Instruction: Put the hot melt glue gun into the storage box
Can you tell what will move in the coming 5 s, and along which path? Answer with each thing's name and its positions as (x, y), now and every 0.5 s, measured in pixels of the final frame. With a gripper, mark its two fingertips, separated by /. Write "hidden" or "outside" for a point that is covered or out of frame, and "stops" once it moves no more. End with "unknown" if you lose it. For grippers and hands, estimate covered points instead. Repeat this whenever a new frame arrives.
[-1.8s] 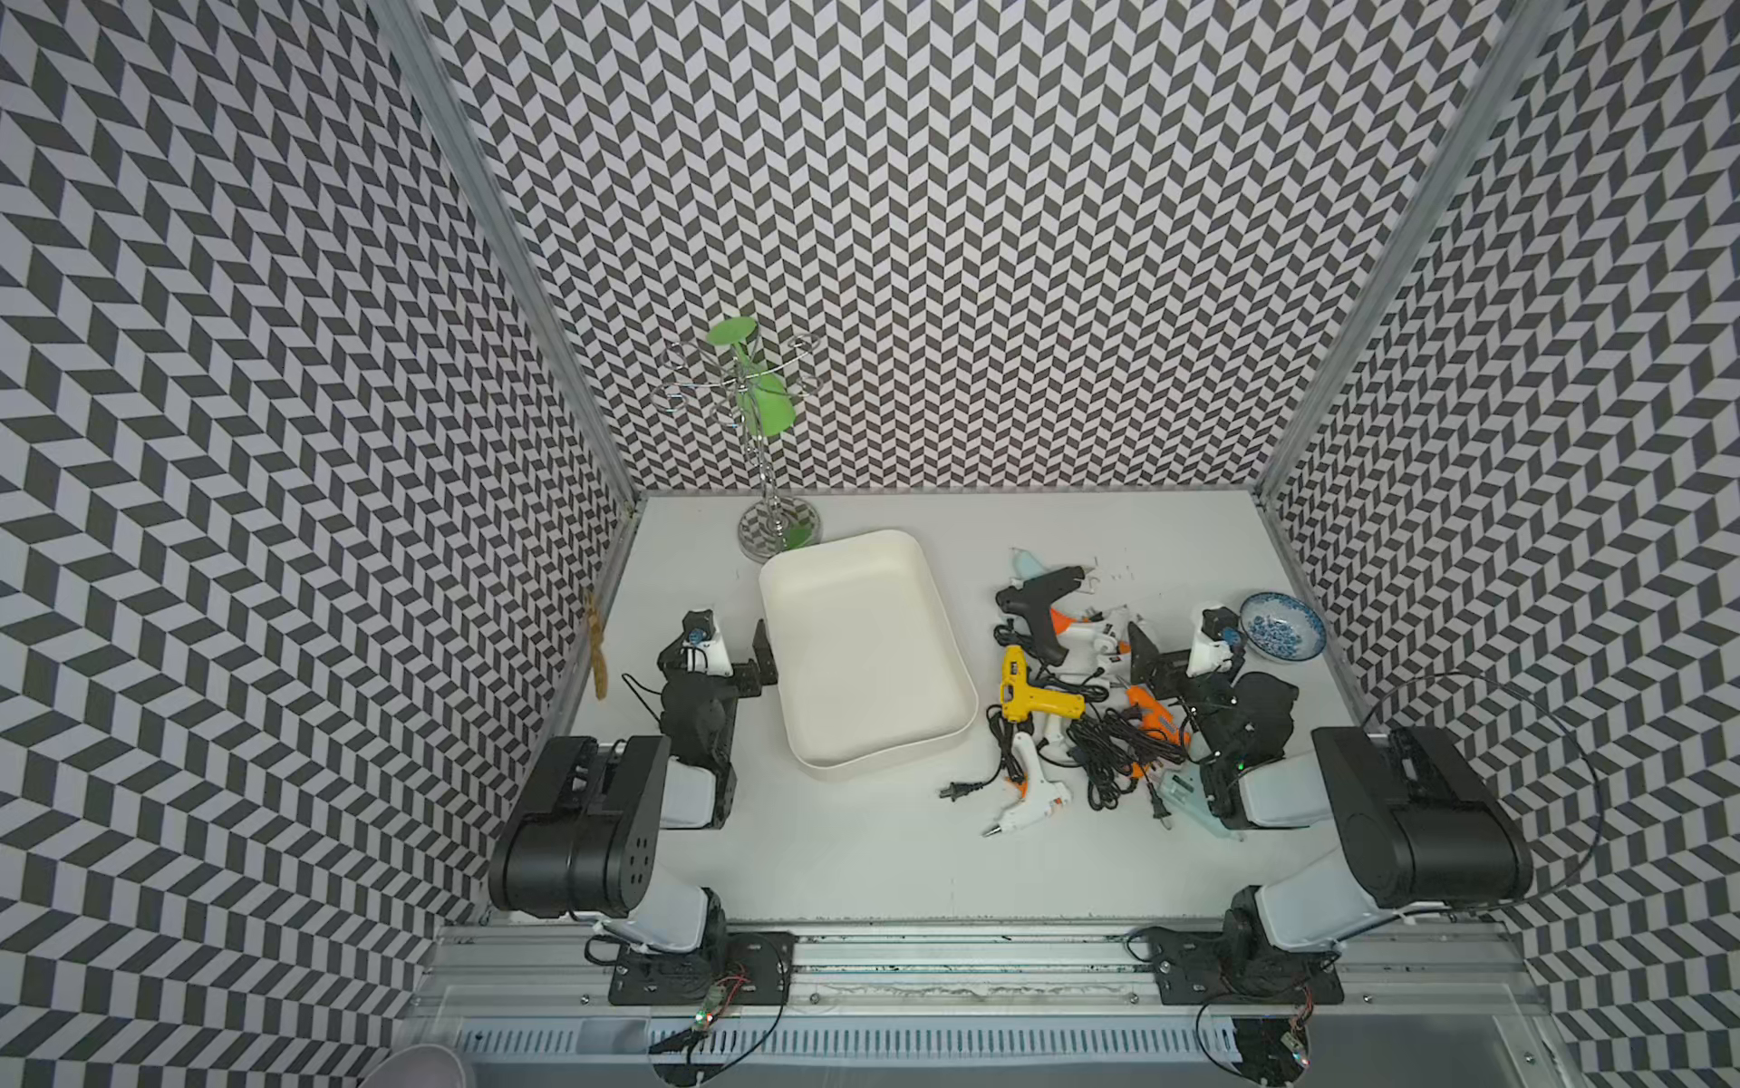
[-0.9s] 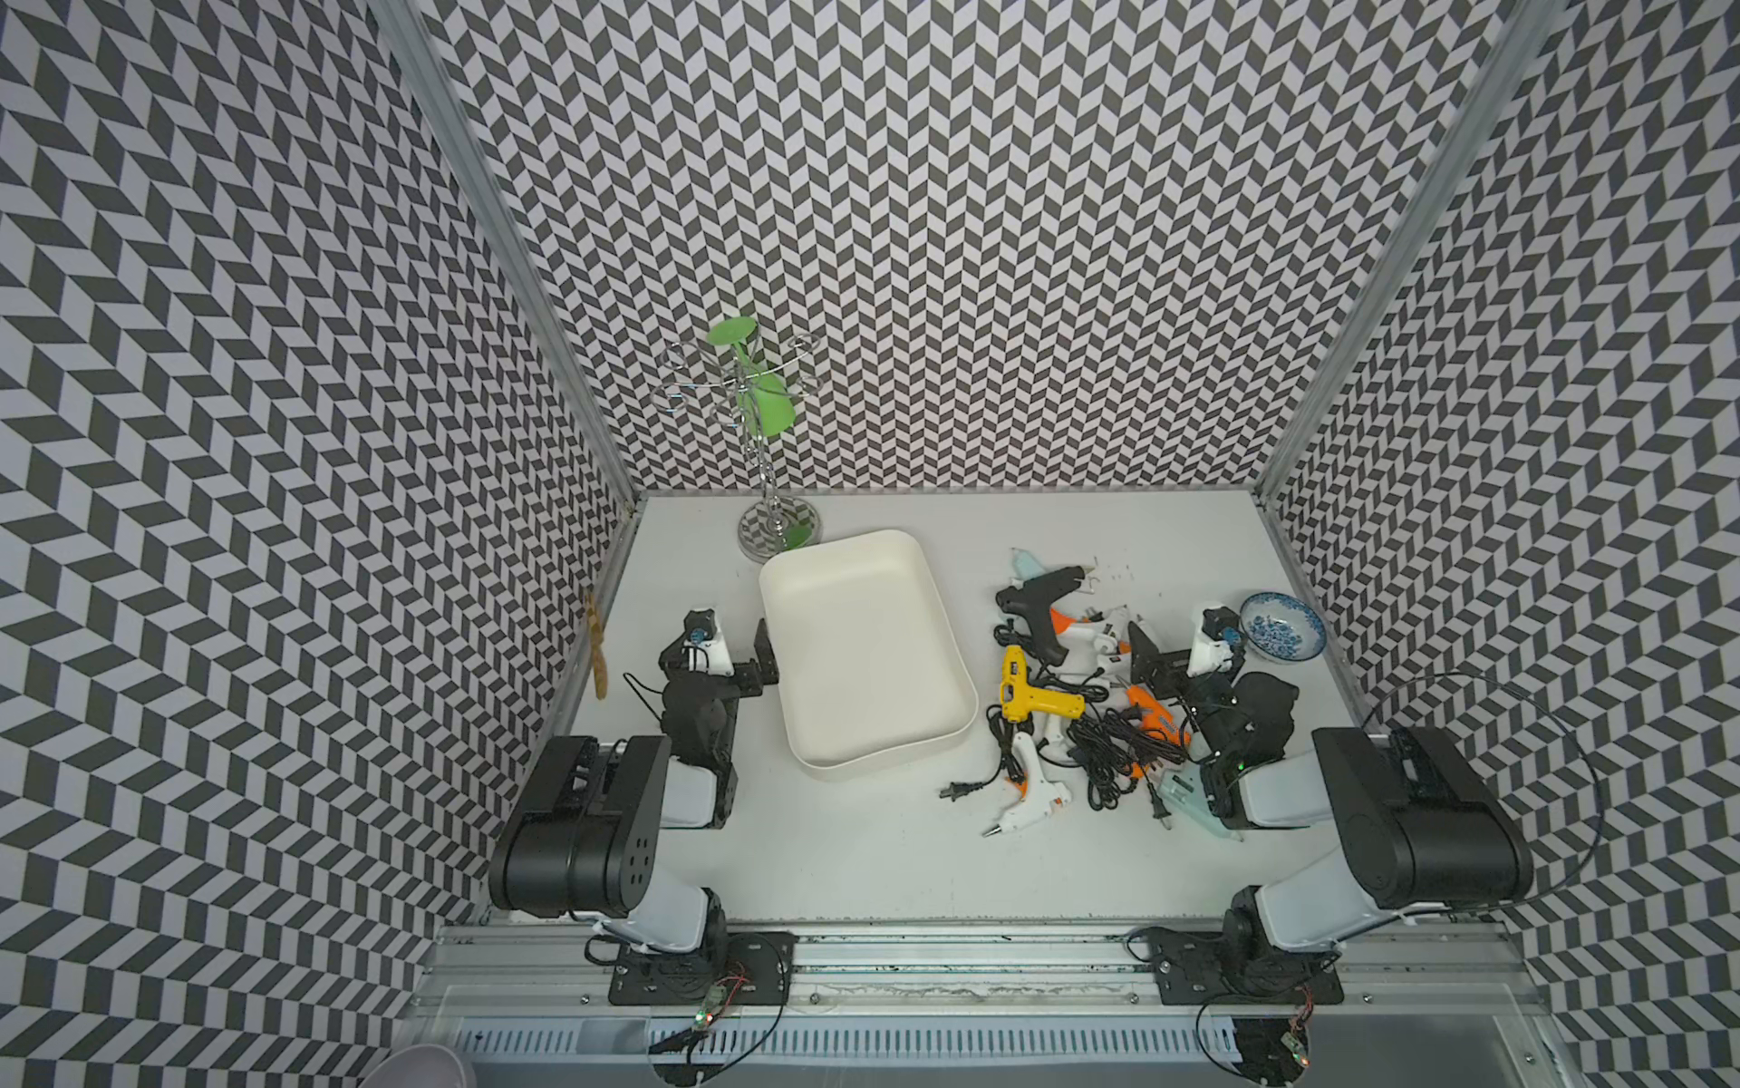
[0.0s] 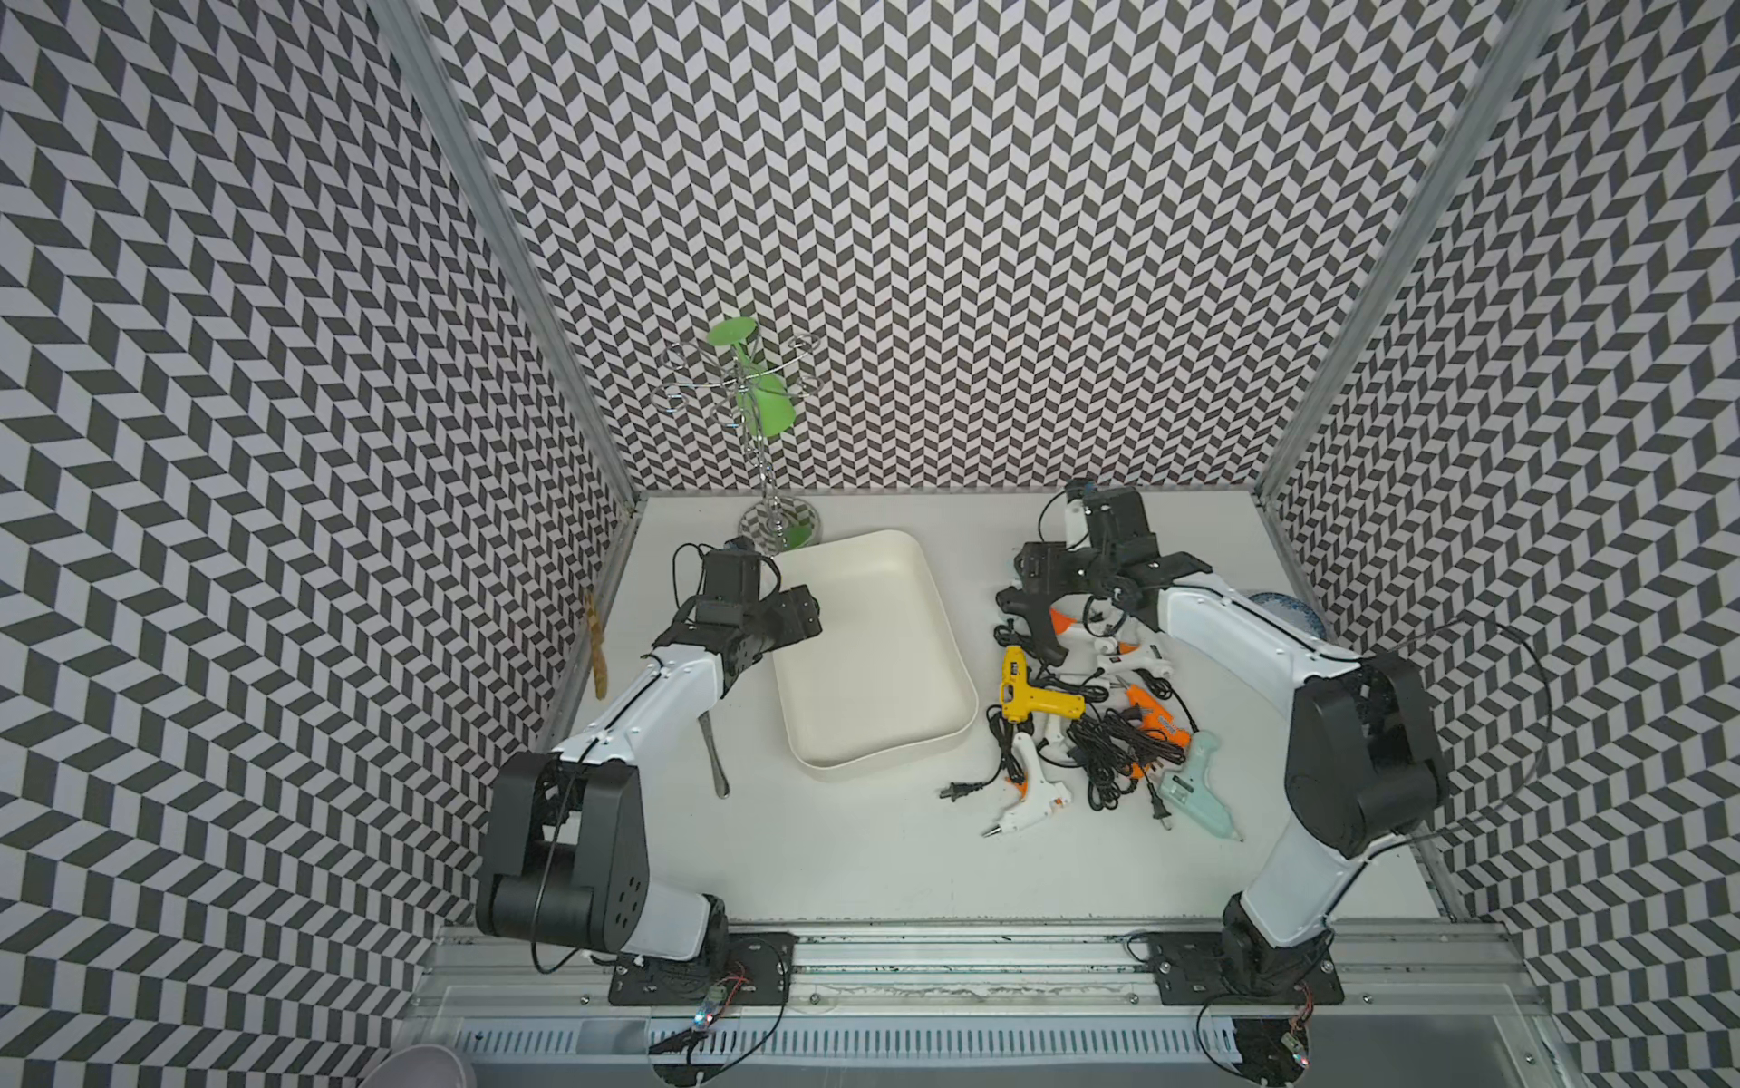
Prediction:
black glue gun: (1039, 601) (1039, 601) (1037, 606) (1035, 607) (1032, 573) (1038, 481) (1027, 402) (922, 452) (889, 577) (864, 588) (859, 590)
robot's left gripper: (766, 623)/(817, 605) (784, 659)/(823, 647) (794, 646)/(816, 644) (802, 648)/(820, 647) (803, 640)/(822, 641) (807, 640)/(830, 641) (806, 633)/(836, 633) (769, 588)/(813, 580) (758, 601)/(802, 590) (778, 625)/(819, 615) (785, 641)/(825, 631)
robot's right gripper: (1021, 561)/(1074, 561) (1012, 618)/(1054, 610) (1024, 642)/(1065, 633) (1033, 660)/(1060, 655) (1035, 621)/(1062, 616) (1033, 555)/(1063, 547) (1044, 482)/(1077, 473) (925, 507)/(953, 496) (894, 626)/(919, 621) (859, 624)/(884, 618) (860, 637)/(902, 620)

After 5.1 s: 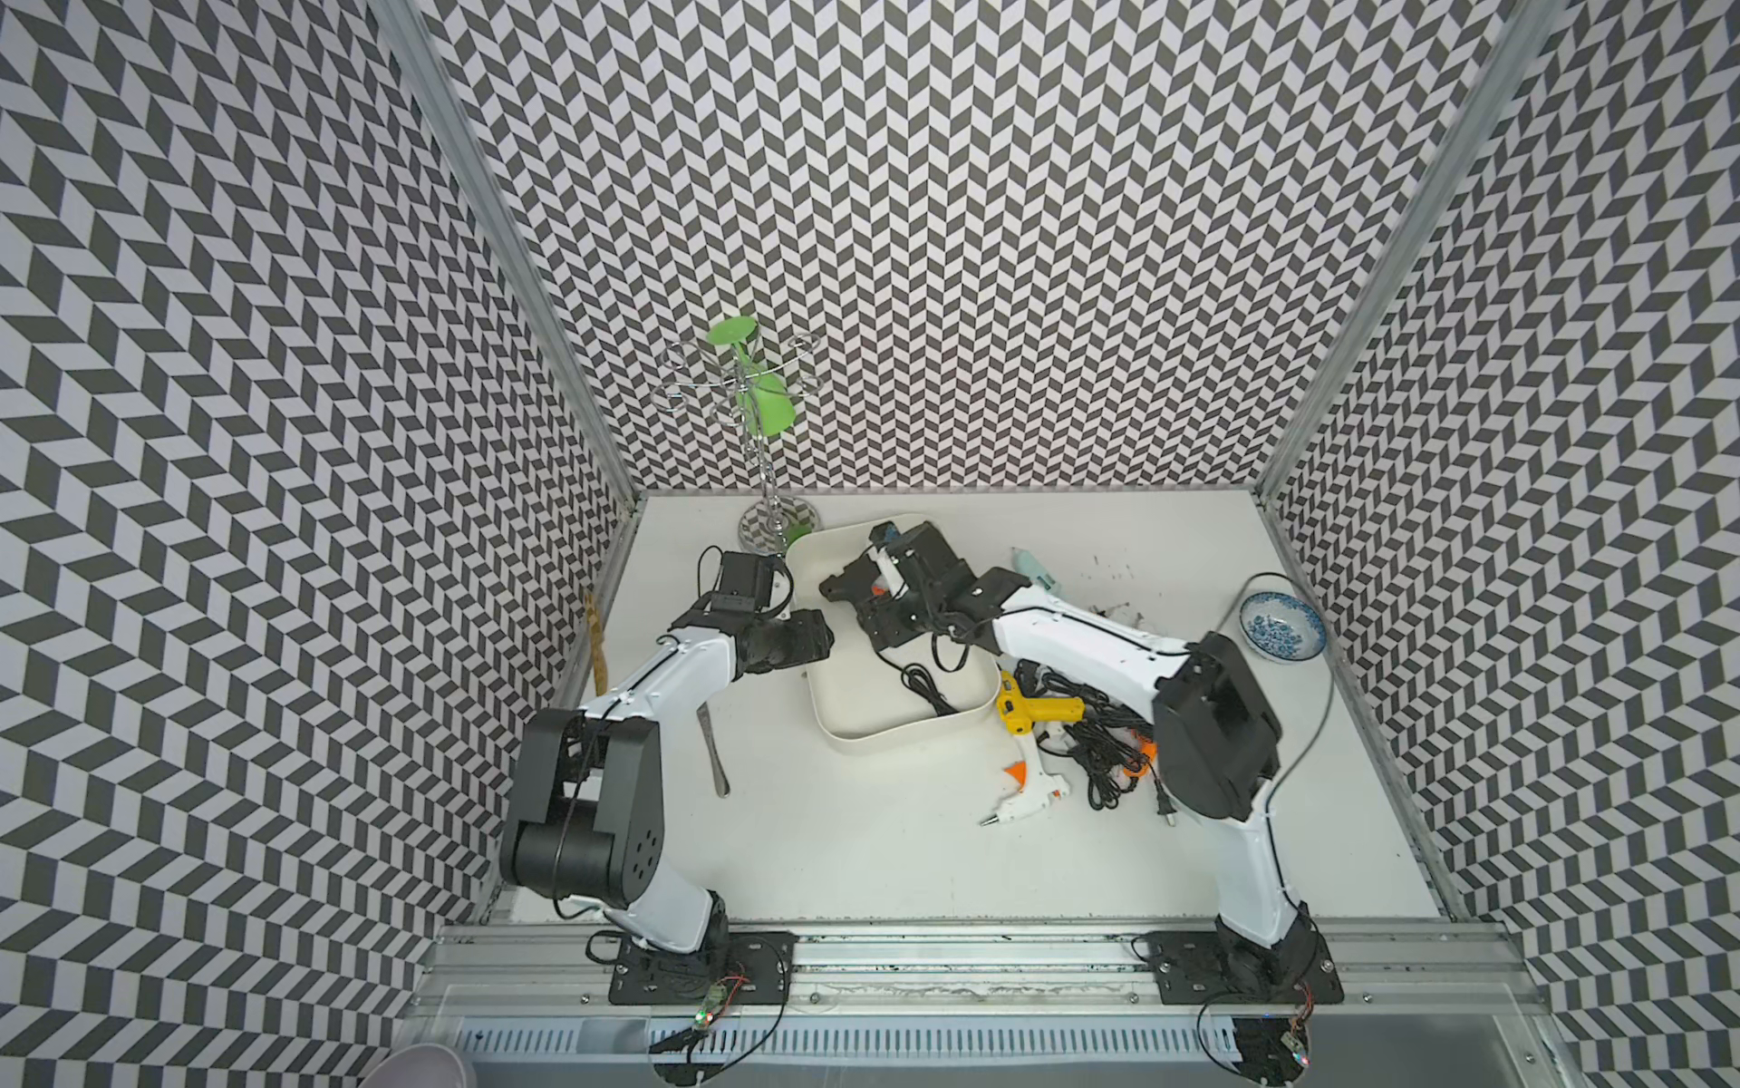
black glue gun: (859, 590) (877, 577) (884, 583) stops
small mint glue gun: (1030, 574) (1030, 574) (1030, 574) (1028, 574) (1017, 567) (1027, 546) (963, 469) (916, 493) (914, 545) (925, 572) (931, 578)
robot's right gripper: (861, 619)/(907, 598) (1016, 626)/(1066, 608) (1021, 594)/(1068, 592) (992, 604)/(1028, 606) (1005, 600)/(1026, 601) (1018, 596)/(1039, 597) (978, 521)/(1003, 519) (920, 521)/(943, 518) (918, 596)/(939, 595) (917, 602)/(959, 601) (954, 534)/(1005, 533)

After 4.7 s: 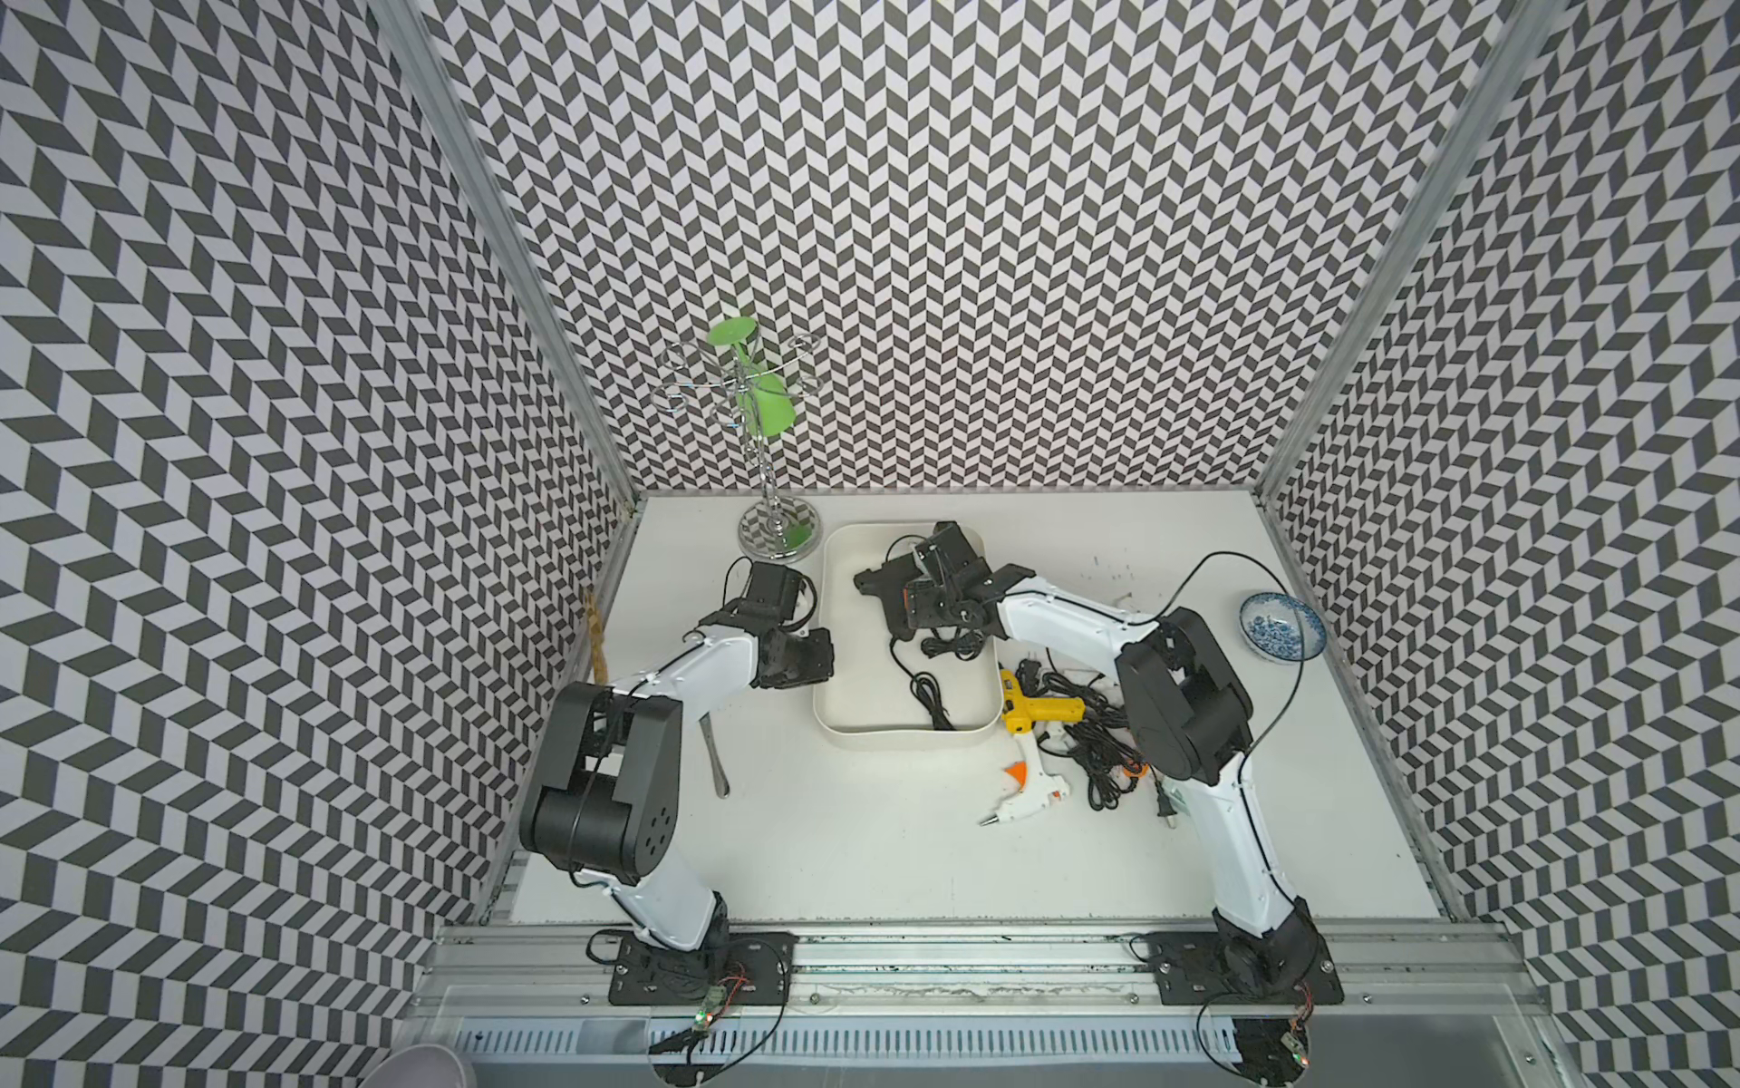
white glue gun with orange trigger: (1079, 645) (1079, 645) (1079, 645) (1074, 641) (1059, 632) (1044, 617) (1044, 617) hidden hidden hidden (1069, 522)
robot's right gripper: (913, 601)/(959, 598) (1032, 545)/(1082, 552) (1029, 618)/(1076, 627) (1031, 618)/(1069, 626) (1019, 635)/(1021, 635) (1024, 654)/(1073, 654) (996, 627)/(1043, 635) (1016, 623)/(1046, 626) (1027, 621)/(1052, 620) (1043, 615)/(1056, 614) (1059, 591)/(1073, 590)

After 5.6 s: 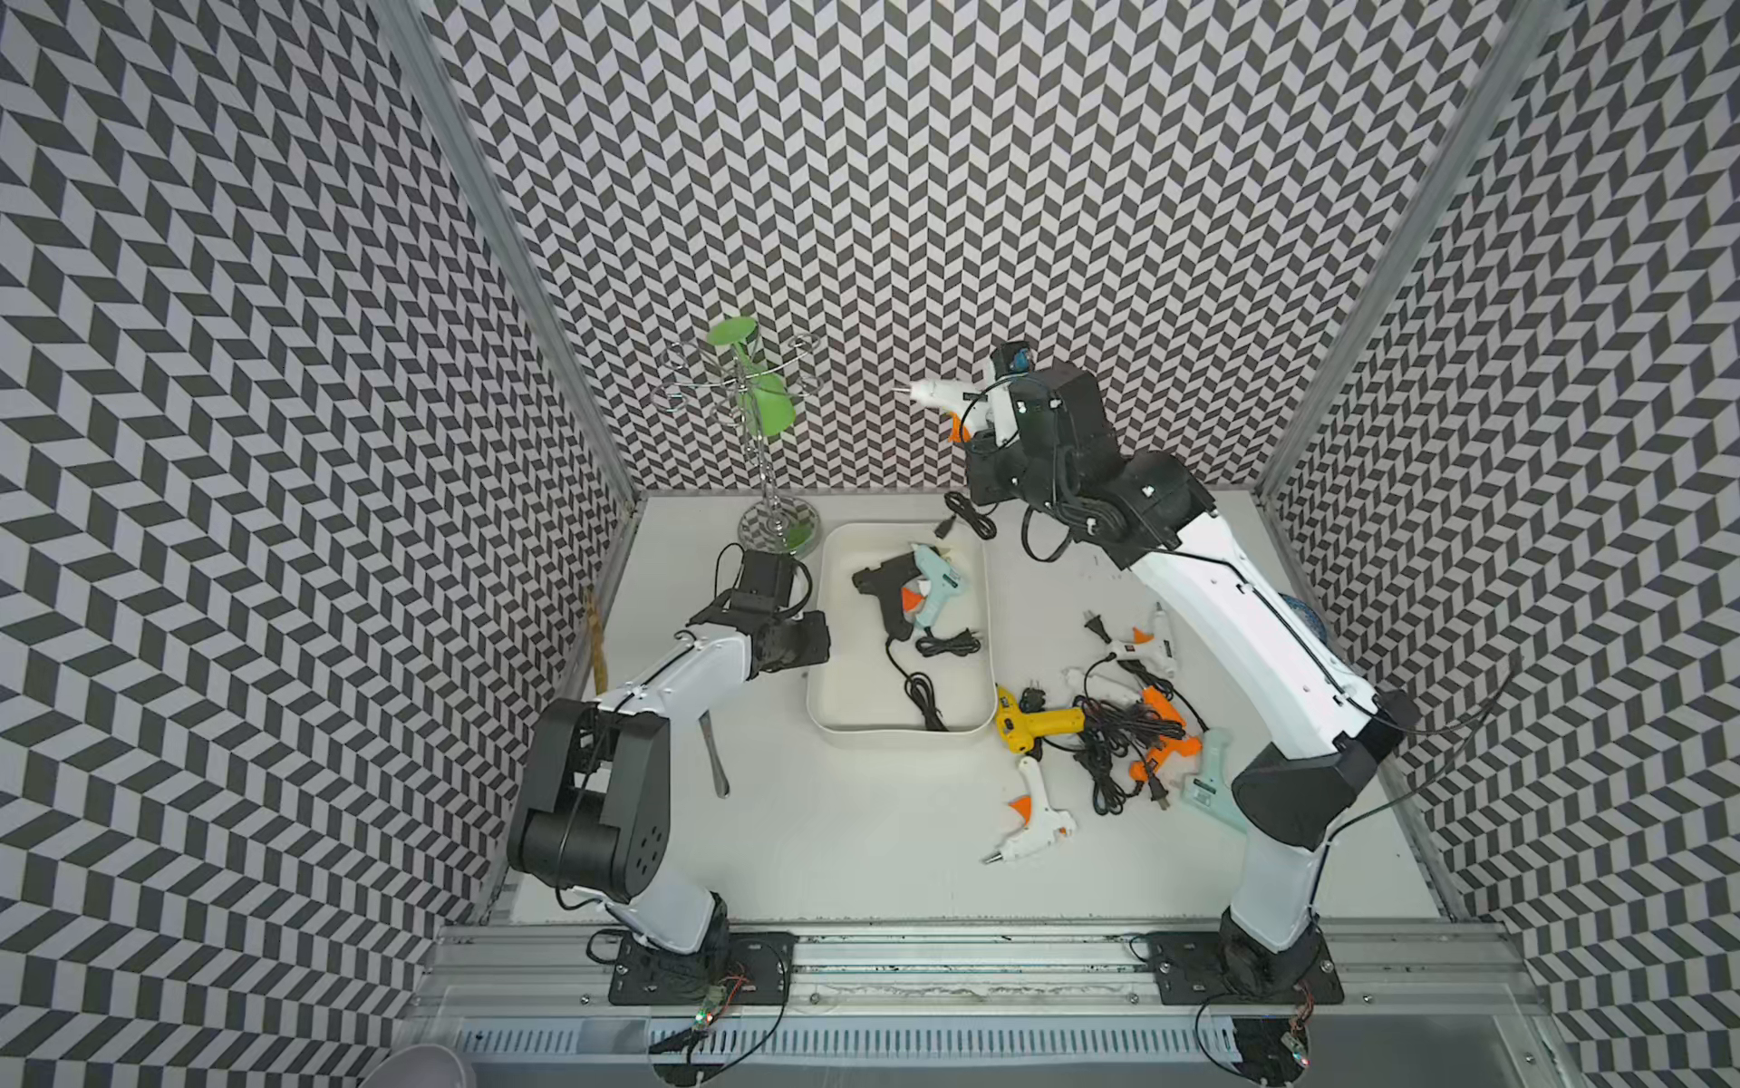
white glue gun with orange trigger: (952, 405) (917, 416) (883, 426) (885, 486) (934, 594) (939, 599) (941, 601) (944, 610) (949, 623) stops
robot's right gripper: (974, 446)/(990, 444) (907, 504)/(922, 500) (883, 504)/(899, 499) (886, 523)/(902, 518) (946, 607)/(959, 606) (936, 601)/(965, 604) (930, 569)/(974, 570) (915, 577)/(942, 572) (940, 561)/(985, 554) (1102, 624)/(1149, 639) (1100, 652)/(1148, 669)

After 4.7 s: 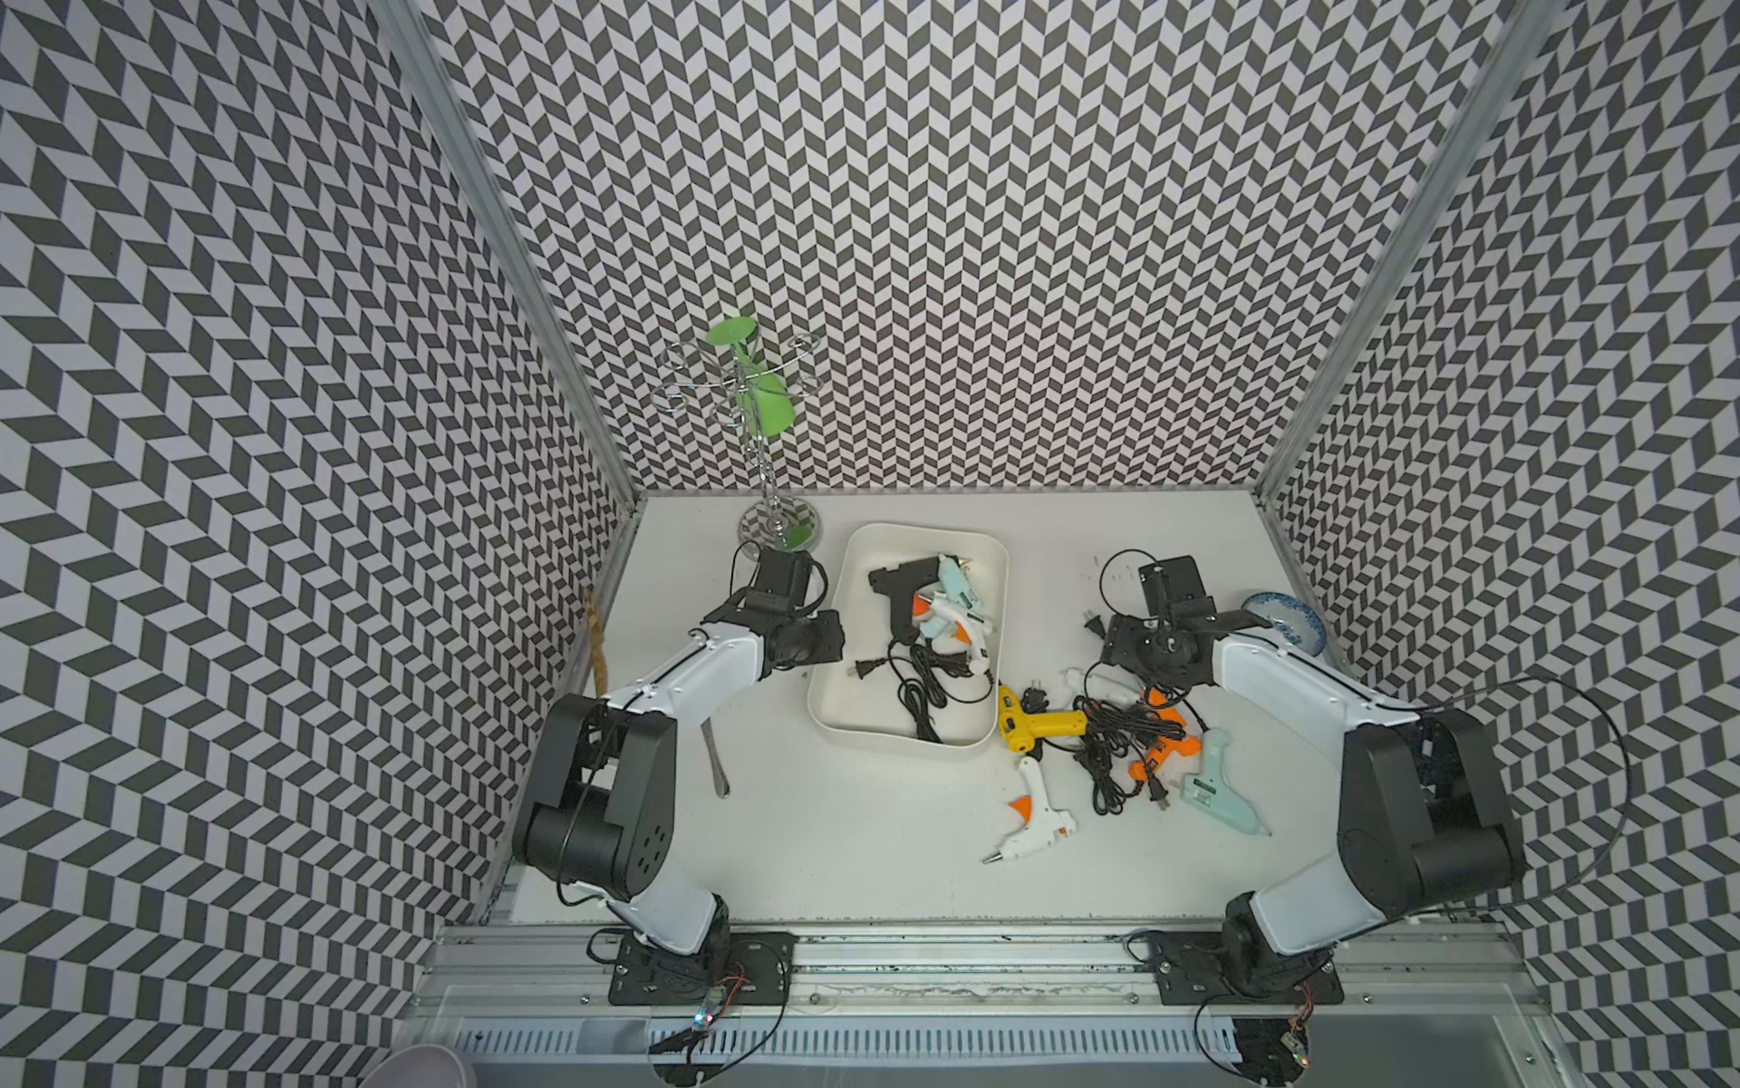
small white glue gun: hidden hidden (1145, 631) (1138, 605) (1074, 540) (1006, 465) (881, 449) (922, 520) (956, 575) stops
robot's right gripper: (1107, 647)/(1155, 664) (1099, 643)/(1144, 659) (1111, 642)/(1138, 650) (1118, 630)/(1138, 634) (1076, 592)/(1096, 594) (1009, 519)/(1029, 517) (897, 502)/(916, 497) (929, 609)/(947, 607) (957, 602)/(975, 604) (932, 603)/(972, 605) (952, 555)/(987, 551)

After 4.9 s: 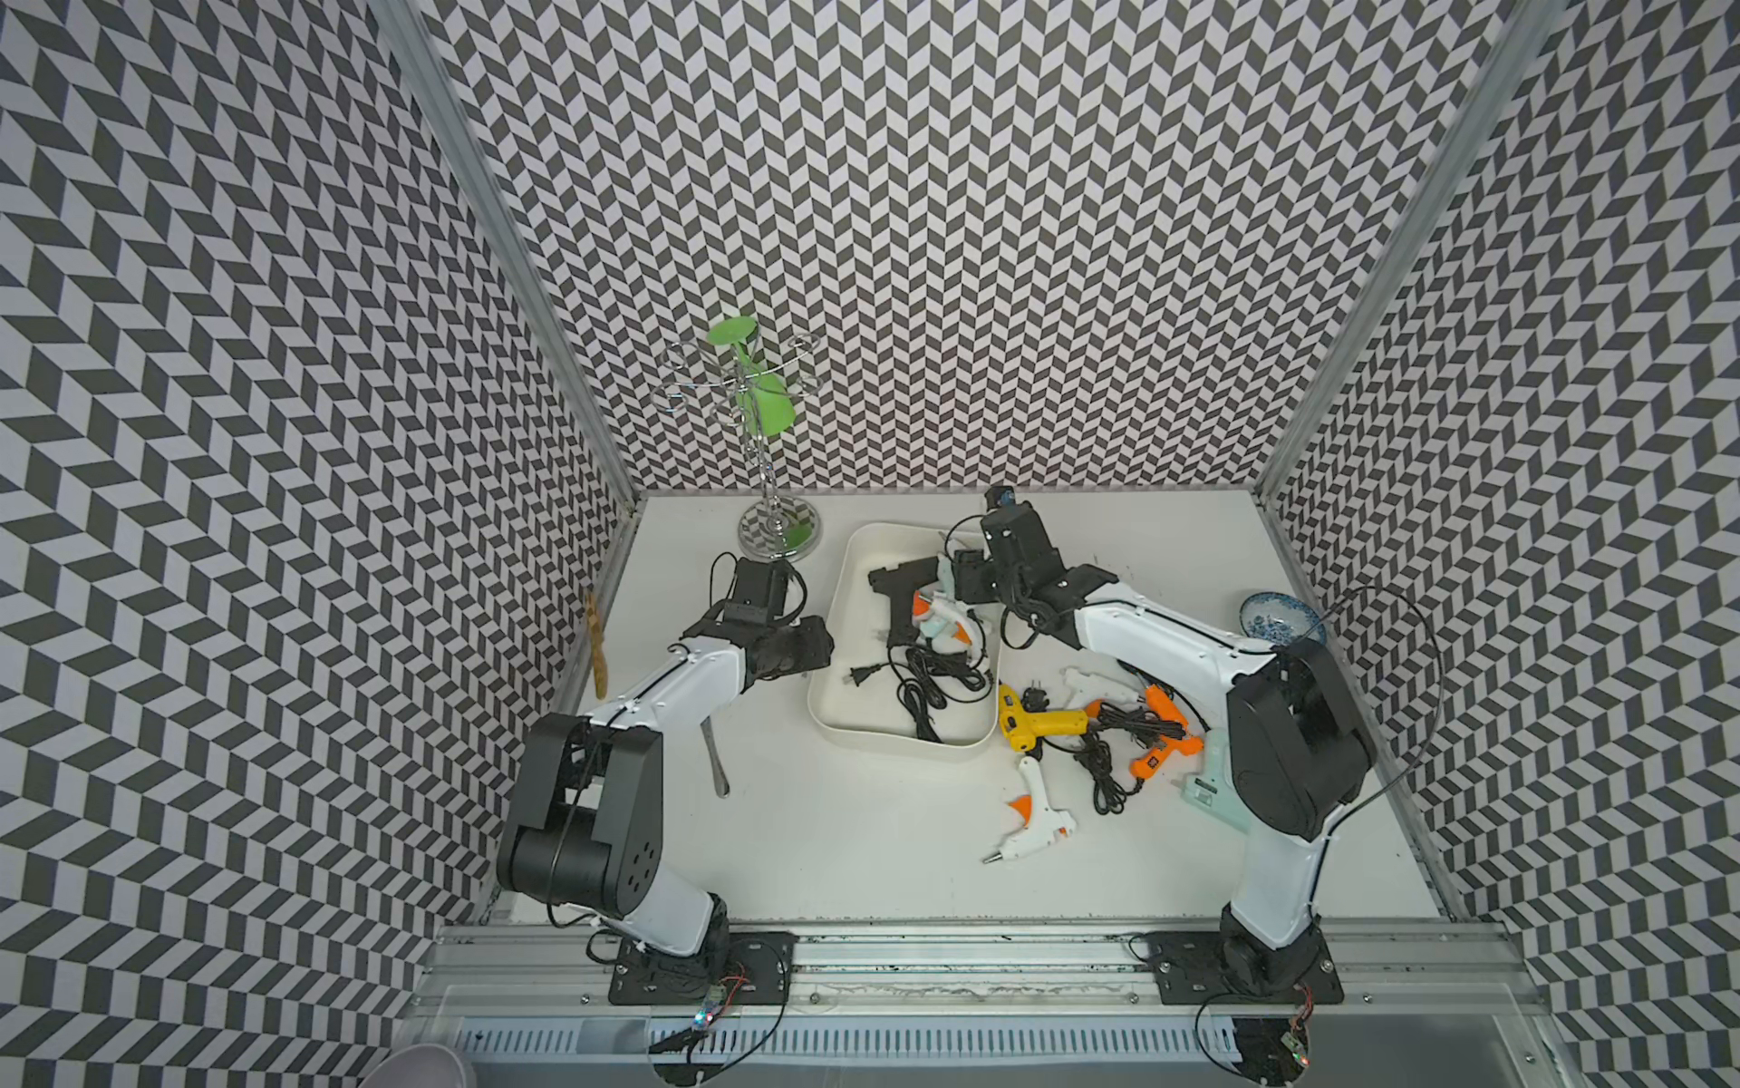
white storage box: (908, 639) (908, 639) (908, 639) (908, 639) (902, 638) (882, 631) (872, 623) (894, 616) (896, 616) (891, 619) (885, 627)
black glue gun: (905, 590) (900, 593) (900, 593) (900, 593) (880, 594) (846, 592) (829, 585) (849, 580) stops
small mint glue gun: (952, 590) (946, 590) (946, 590) (946, 590) (925, 589) (888, 582) (869, 574) (885, 567) (888, 567) (888, 570) (898, 580)
white glue gun with orange trigger: (949, 626) (946, 626) (946, 628) (946, 628) (933, 624) (904, 612) (888, 602) (913, 595) (913, 594) (909, 598) (913, 612)
small white glue gun: (965, 577) (965, 577) (965, 577) (965, 577) (946, 574) (911, 566) (894, 558) (907, 553) (911, 554) (913, 557) (922, 566)
yellow glue gun: (1036, 724) (1036, 724) (1036, 724) (1036, 724) (1034, 722) (1033, 721) (1033, 721) (1033, 721) (1033, 721) (1032, 714) (1028, 680)
robot's left gripper: (807, 650)/(833, 645) (808, 651)/(833, 646) (808, 655)/(834, 650) (816, 632)/(843, 627) (827, 645)/(837, 643) (795, 663)/(801, 661) (788, 651)/(808, 645) (815, 653)/(835, 654) (807, 647)/(829, 645) (804, 644)/(809, 644) (802, 642)/(806, 643)
robot's right gripper: (954, 564)/(993, 562) (946, 581)/(968, 578) (945, 601)/(979, 589) (968, 576)/(1009, 568) (1100, 637)/(1146, 645) (1078, 684)/(1123, 686) (1042, 712)/(1081, 686) (1038, 726)/(1066, 689) (1040, 741)/(1064, 703) (1041, 743)/(1058, 717) (1031, 746)/(1043, 726)

